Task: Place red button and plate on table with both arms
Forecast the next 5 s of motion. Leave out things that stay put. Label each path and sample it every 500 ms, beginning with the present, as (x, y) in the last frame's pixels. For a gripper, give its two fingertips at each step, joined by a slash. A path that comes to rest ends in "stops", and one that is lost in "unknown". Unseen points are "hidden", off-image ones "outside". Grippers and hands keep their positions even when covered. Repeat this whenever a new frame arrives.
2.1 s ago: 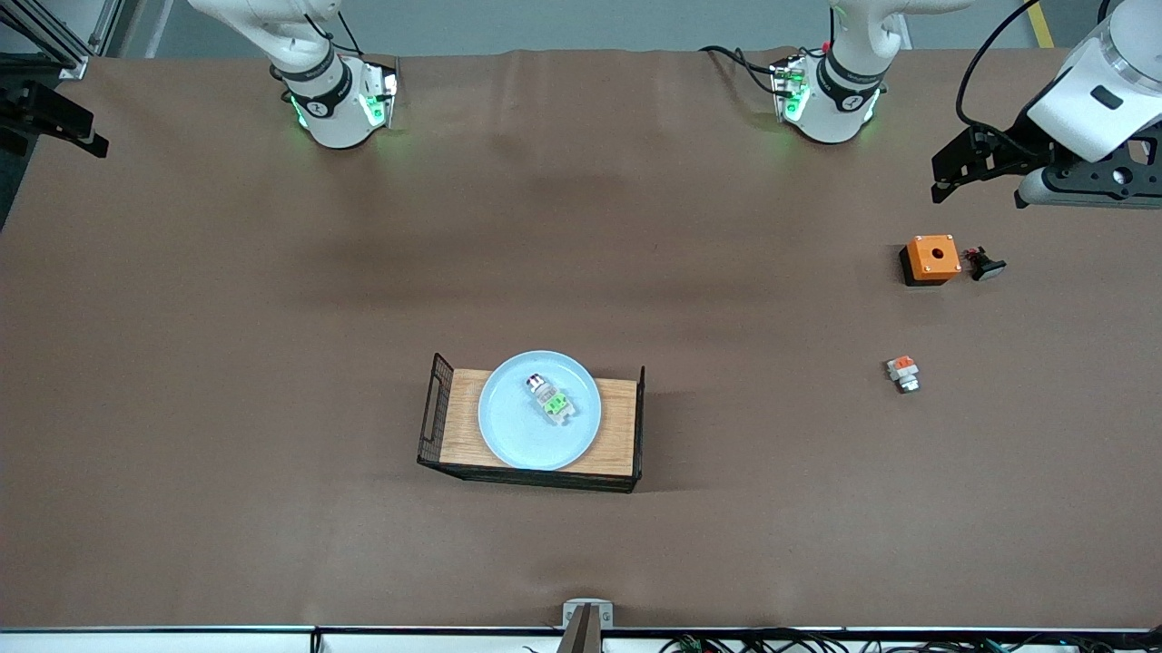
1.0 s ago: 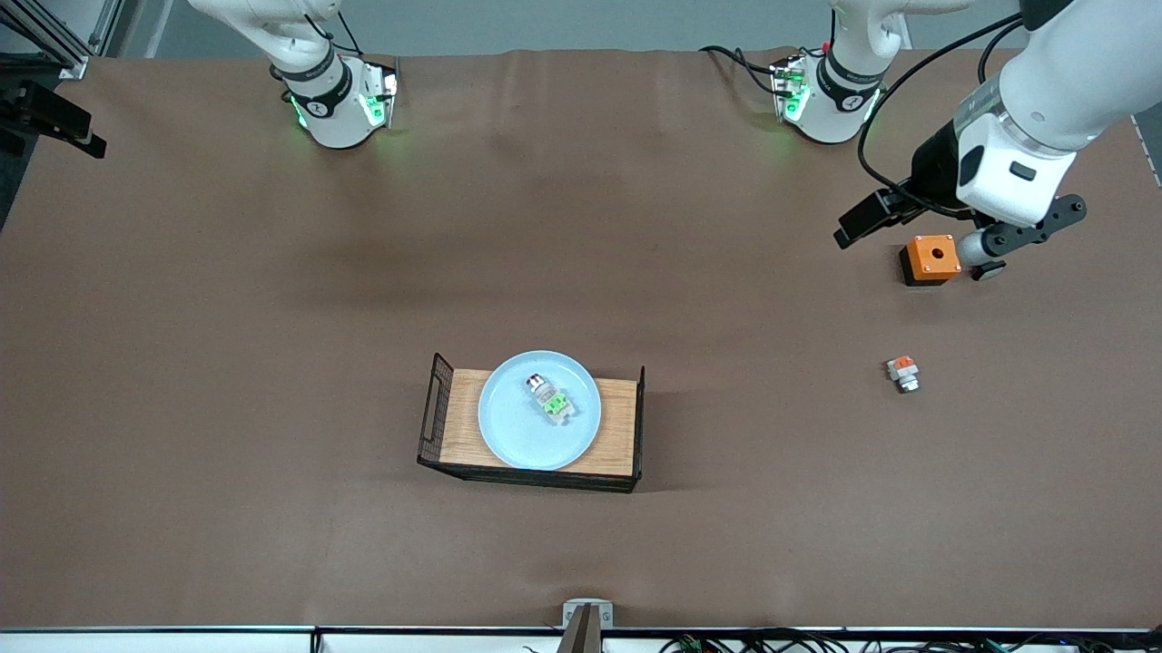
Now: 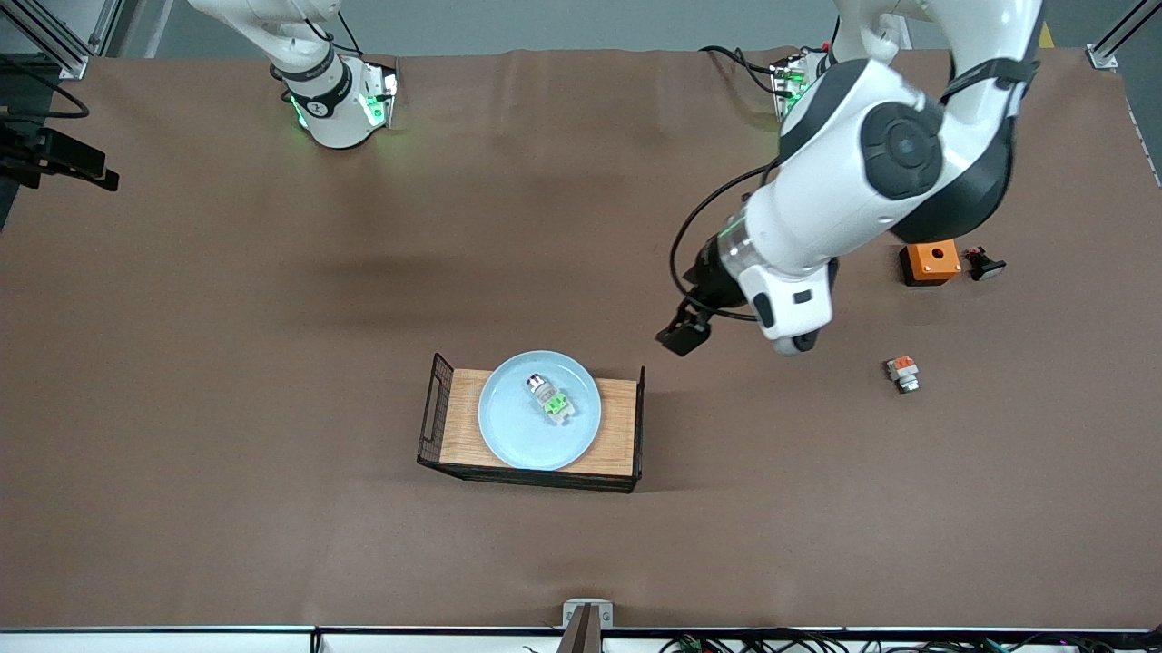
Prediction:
robot's left gripper: (664, 339)/(688, 283) (605, 371)/(631, 320) (577, 379)/(609, 334) (560, 388)/(596, 348) (547, 394)/(584, 358) (540, 402)/(578, 366) (534, 408)/(572, 373) (532, 411)/(568, 379) (532, 413)/(567, 382) (539, 409)/(557, 393) (541, 407)/(559, 391)
robot's right gripper: (44, 182)/(117, 184) (80, 231)/(148, 232) (100, 232)/(164, 232) (139, 221)/(194, 241) (170, 243)/(225, 261) (248, 263)/(293, 299) (313, 283)/(353, 325) (355, 284)/(391, 330) (416, 305)/(440, 354) (447, 313)/(464, 361) (448, 312)/(464, 360)

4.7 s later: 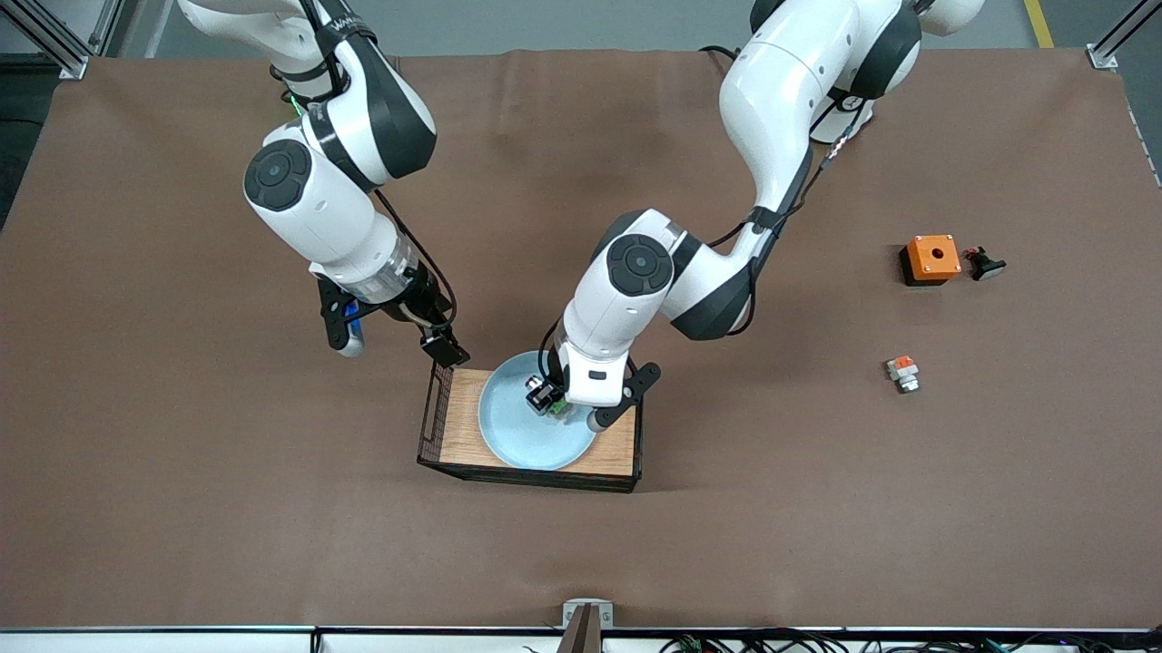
light blue plate: (539, 410) (539, 410) (539, 410) (539, 410) (539, 410) (539, 410) (542, 411) (546, 413) (546, 412) (543, 399) (523, 349)
grey and green push button: (550, 399) (575, 379) (647, 350) (763, 316) (825, 324) (838, 329) (837, 341) (835, 355) (831, 364) (836, 366) (839, 370)
robot's left gripper: (539, 409)/(557, 393) (548, 396)/(566, 380) (621, 344)/(644, 326) (750, 322)/(778, 311) (813, 329)/(839, 324) (821, 328)/(844, 327) (842, 333)/(865, 335) (829, 355)/(850, 358) (817, 363)/(837, 367) (822, 364)/(842, 368) (828, 366)/(847, 370)
robot's right gripper: (447, 312)/(464, 359) (448, 312)/(464, 360) (461, 318)/(479, 364) (479, 332)/(497, 377) (502, 338)/(521, 382) (511, 348)/(528, 387) (516, 358)/(526, 381) (518, 368)/(521, 374) (520, 367)/(520, 368) (515, 350)/(516, 351) (494, 301)/(495, 302)

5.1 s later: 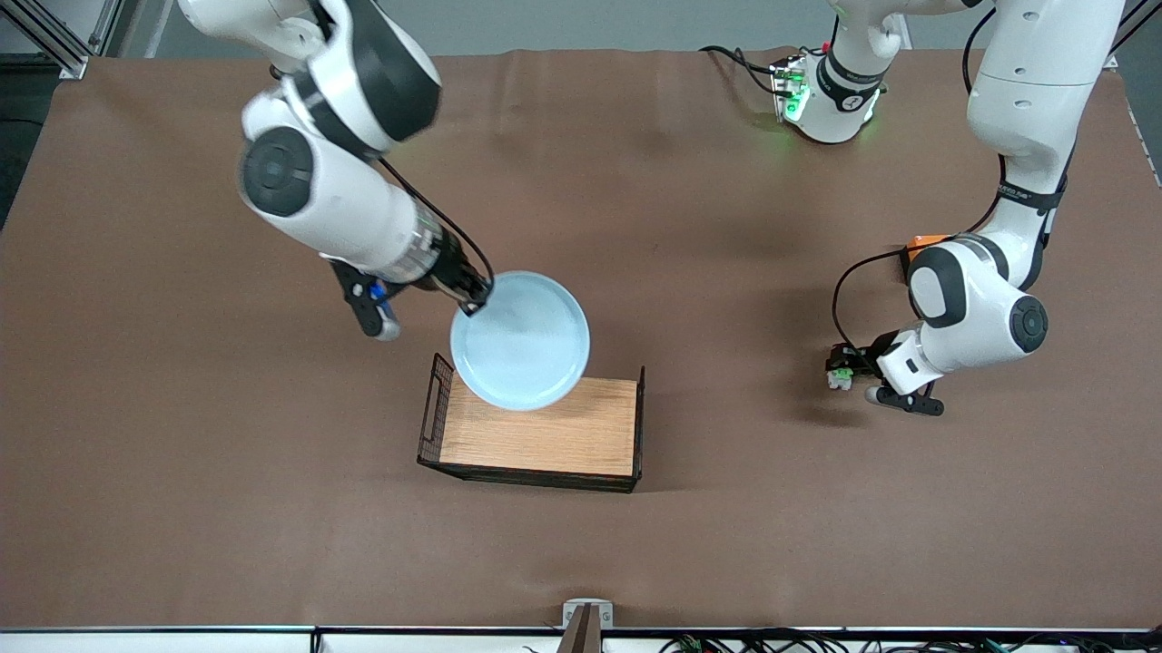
light blue plate: (519, 341) (441, 296) (338, 281) (276, 286) (256, 301) (260, 320) (263, 332) (270, 340) stops
robot's left gripper: (828, 367)/(847, 371) (823, 372)/(854, 379) (831, 369)/(872, 377) (879, 358)/(928, 359) (912, 332)/(975, 340) (940, 280)/(1009, 286) (941, 227)/(1013, 235) (954, 219)/(1032, 224) (949, 218)/(1027, 223) (941, 214)/(1017, 219) (939, 213)/(1015, 218)
robot's right gripper: (487, 289)/(487, 291) (392, 239)/(393, 240) (279, 259)/(280, 260) (213, 277)/(214, 277) (206, 309)/(207, 309) (214, 336)/(215, 336) (215, 352)/(216, 351) (227, 362)/(229, 360) (215, 372)/(233, 360) (185, 367)/(224, 350) (140, 311)/(197, 301)

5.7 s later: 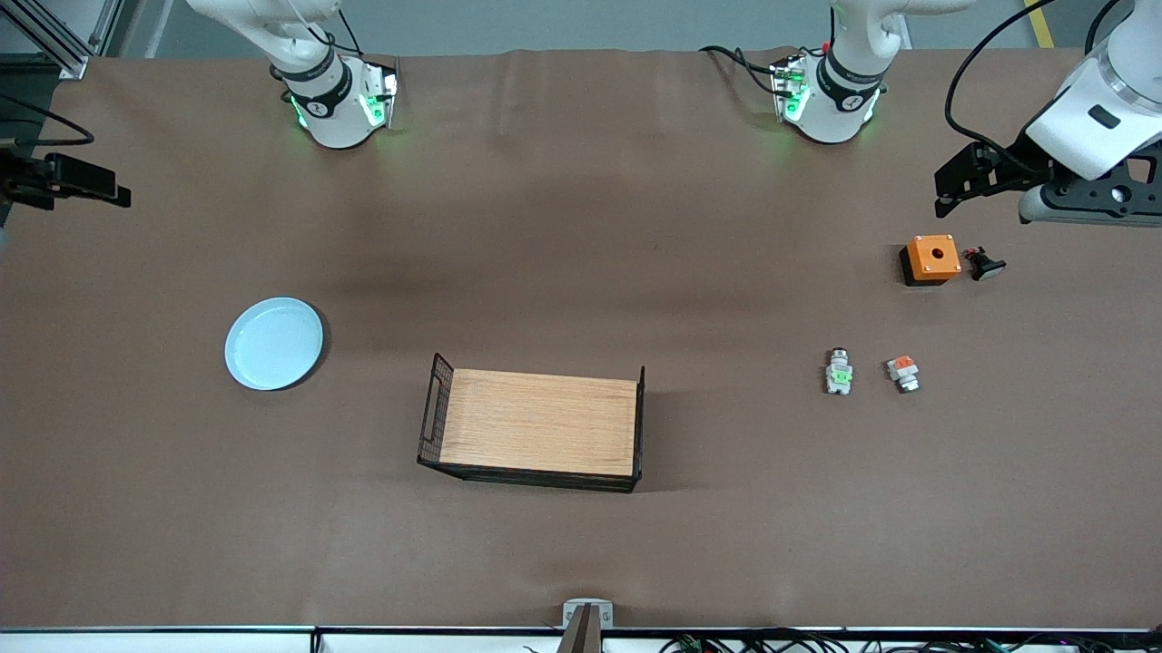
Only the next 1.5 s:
robot's right gripper: (59, 203)/(130, 200) (47, 128)/(122, 130) (35, 127)/(112, 129) (14, 125)/(93, 128)

